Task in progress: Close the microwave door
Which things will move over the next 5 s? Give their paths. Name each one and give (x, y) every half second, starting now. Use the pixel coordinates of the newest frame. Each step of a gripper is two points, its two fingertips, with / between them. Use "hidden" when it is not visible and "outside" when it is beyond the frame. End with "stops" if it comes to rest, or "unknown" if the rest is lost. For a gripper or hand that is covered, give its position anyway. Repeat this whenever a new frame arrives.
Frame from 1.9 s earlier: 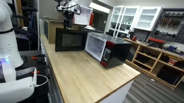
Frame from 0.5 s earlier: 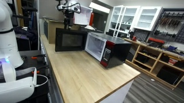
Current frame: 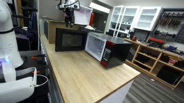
red and black microwave door: (71, 40) (71, 40) (71, 40) (71, 40) (72, 41) (73, 42) (74, 43) (80, 46) (86, 47) (89, 47) (89, 47)
gripper: (71, 28)/(67, 27) (72, 24)/(67, 23) (70, 25)/(64, 25) (66, 29)/(64, 28) (65, 30)/(65, 30) (66, 33)/(66, 33) (69, 36)/(69, 36) (75, 37)/(75, 37) (80, 37)/(80, 37) (85, 35)/(84, 35) (85, 38)/(85, 38)

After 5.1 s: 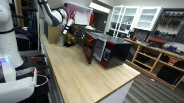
red and black microwave door: (89, 47) (89, 47) (89, 47) (91, 47) (93, 47) (93, 47) stops
gripper: (86, 39)/(85, 39) (87, 42)/(87, 42) (90, 40)/(89, 40) (94, 36)/(94, 36) (100, 36)/(100, 36) (98, 32)/(98, 32) (94, 36)/(94, 36) (93, 40)/(93, 40) (97, 40)/(97, 40) (99, 41)/(98, 41) (90, 49)/(88, 50)

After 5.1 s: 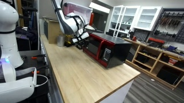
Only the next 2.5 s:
gripper: (87, 50)/(84, 51) (80, 54)/(73, 55) (76, 49)/(69, 49) (76, 38)/(72, 36) (83, 20)/(79, 19) (96, 11)/(91, 12)

